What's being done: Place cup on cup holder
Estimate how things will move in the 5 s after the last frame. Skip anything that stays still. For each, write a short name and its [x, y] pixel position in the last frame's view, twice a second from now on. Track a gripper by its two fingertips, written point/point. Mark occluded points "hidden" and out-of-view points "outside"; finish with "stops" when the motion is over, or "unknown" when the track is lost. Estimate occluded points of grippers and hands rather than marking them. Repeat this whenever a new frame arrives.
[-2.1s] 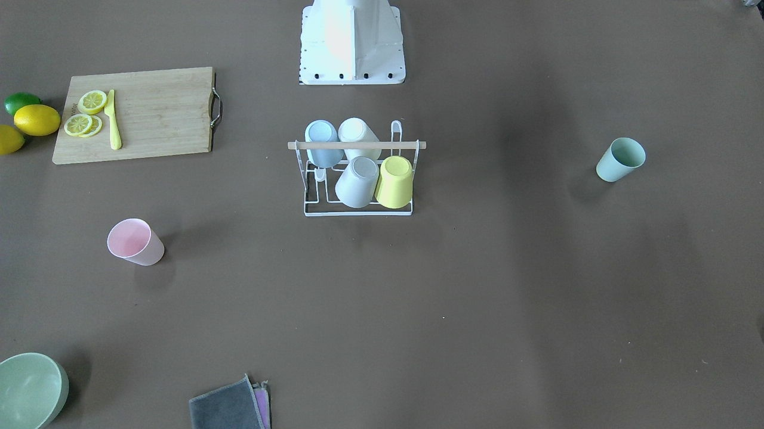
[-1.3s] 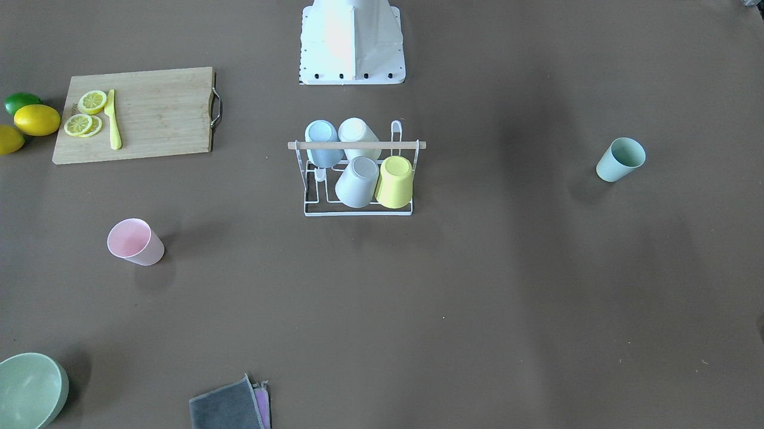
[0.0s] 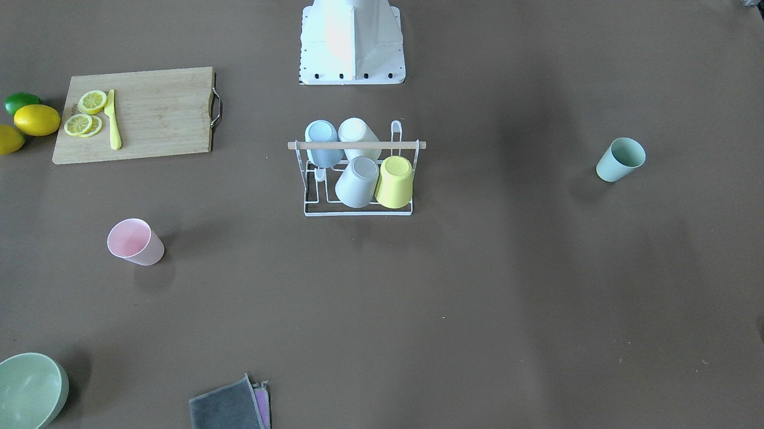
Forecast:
robot's left gripper: outside outside outside [740, 194]/[692, 189] [692, 199]/[647, 193] [674, 195]/[628, 187] [664, 195]/[620, 181] [650, 195]/[610, 175] [642, 185]/[604, 164] stops
robot's right gripper: outside outside outside outside outside [61, 239]/[1, 249] [105, 262]/[49, 270] [129, 279]/[75, 285] [132, 290]/[80, 303] [139, 294]/[91, 307] [145, 289]/[99, 299]

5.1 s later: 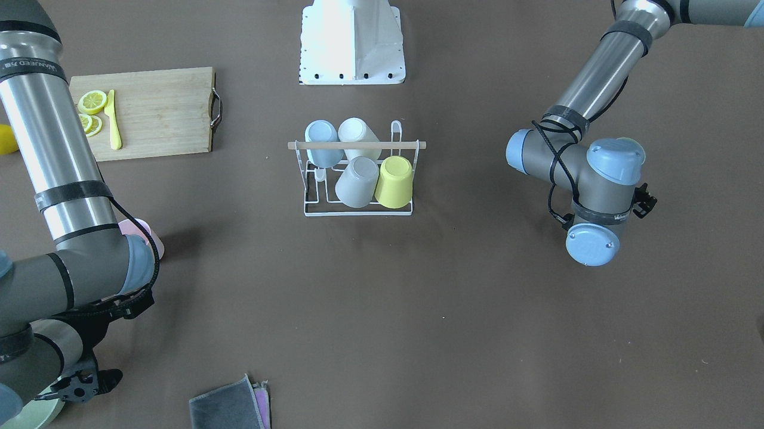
mint green cup: hidden hidden hidden [621, 160] [621, 160] [621, 160] [622, 160] [623, 160] [611, 169] [594, 181] [568, 180]
robot's left gripper: [641, 186]/[607, 163] [641, 179]/[606, 157] [638, 173]/[603, 152] [642, 173]/[607, 151] [642, 172]/[607, 150] [642, 169]/[608, 148] [638, 165]/[612, 149] [639, 167]/[615, 151] [648, 175]/[622, 159] [620, 182]/[591, 166] [572, 185]/[543, 168]
robot's right gripper: [148, 288]/[102, 298] [168, 279]/[122, 291] [173, 272]/[128, 286] [174, 260]/[128, 275] [170, 252]/[125, 269] [163, 249]/[117, 267] [164, 248]/[118, 266] [170, 244]/[125, 262] stops

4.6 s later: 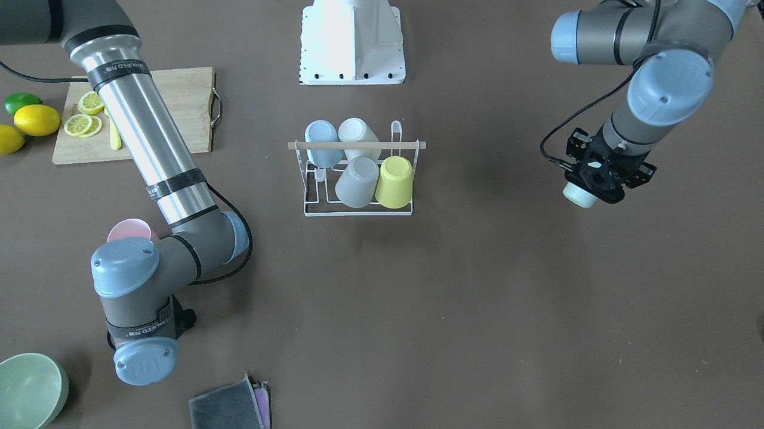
mint green cup: [590, 185] [560, 179] [513, 153] [485, 128] [453, 103] [425, 85] [413, 94] [401, 104] [400, 115] [399, 126] [398, 137]
pink cup: [136, 242] [136, 242] [136, 242] [136, 242] [132, 244] [125, 249] [112, 264] [99, 279] [132, 266] [165, 252] [198, 239]
robot's left gripper: [609, 183]/[580, 167] [561, 182]/[533, 164] [528, 165]/[502, 145] [496, 144]/[470, 122] [453, 114]/[426, 94] [437, 97]/[410, 81] [427, 106]/[399, 92] [416, 116]/[388, 103] [413, 123]/[385, 110] [409, 127]/[382, 114] [415, 128]/[378, 109]
robot's right gripper: [170, 239]/[126, 258] [169, 239]/[125, 258] [169, 239]/[124, 257] [164, 240]/[128, 255] [160, 242]/[128, 255] [143, 249]/[108, 264] [131, 264]/[93, 281] [127, 268]/[89, 288] [126, 268]/[85, 289] [176, 263]/[137, 285] [229, 235]/[193, 262]

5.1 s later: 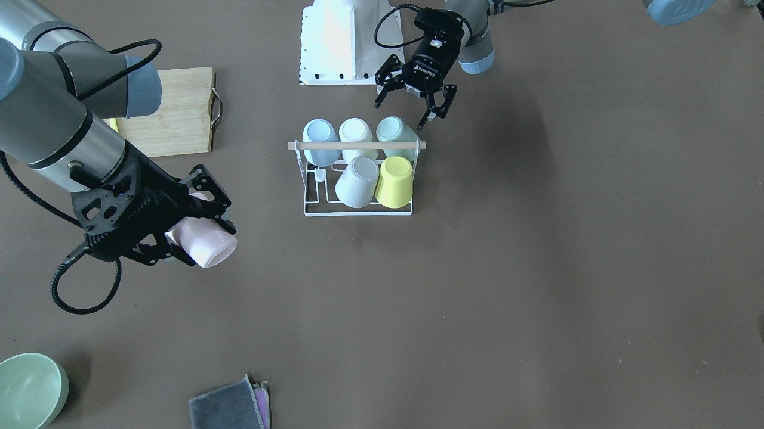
pink cup: [202, 237] [220, 229] [238, 221] [254, 213] [270, 204] [274, 189] [287, 172] [305, 154] [313, 156] [322, 158] [328, 160]
robot's left gripper: [416, 128]/[377, 108] [415, 119]/[375, 97] [428, 83]/[384, 53] [446, 99]/[399, 72] [518, 157]/[469, 133] [671, 194]/[621, 186] outside/[735, 185] outside outside stops
robot's right gripper: [232, 233]/[196, 261] [258, 221]/[226, 256] [274, 213]/[245, 250] [282, 210]/[255, 248] [299, 198]/[276, 235] [301, 168]/[282, 208] [318, 149]/[303, 188] [326, 140]/[314, 178] [325, 137]/[314, 176] [346, 148]/[335, 185] [347, 145]/[338, 181]

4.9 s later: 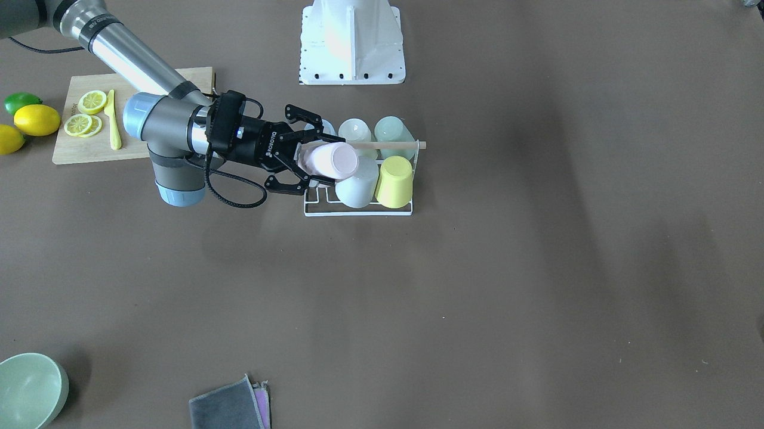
pink cup: [328, 160] [326, 160] [324, 160] [322, 160] [318, 159] [316, 163] [316, 172] [316, 181] stops
robot's right gripper: [347, 146]/[338, 183] [345, 143]/[336, 178] [342, 145]/[333, 180] [335, 146]/[326, 181] [332, 145]/[324, 180] [333, 146]/[325, 180] [333, 150]/[325, 184] [330, 144]/[318, 192] [320, 150]/[305, 201] [287, 228]/[250, 280] [245, 286]/[193, 318]

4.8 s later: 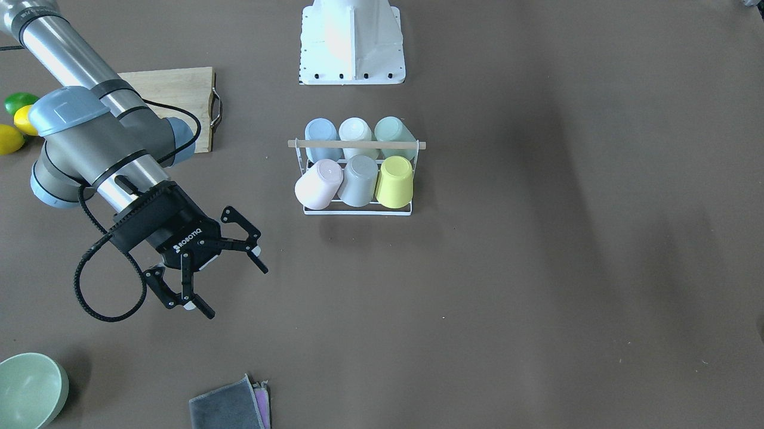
robot's right gripper: [267, 273]/[219, 315] [218, 274]/[165, 295] [157, 222]/[105, 233] [68, 185]/[9, 185] outside outside outside outside outside stops

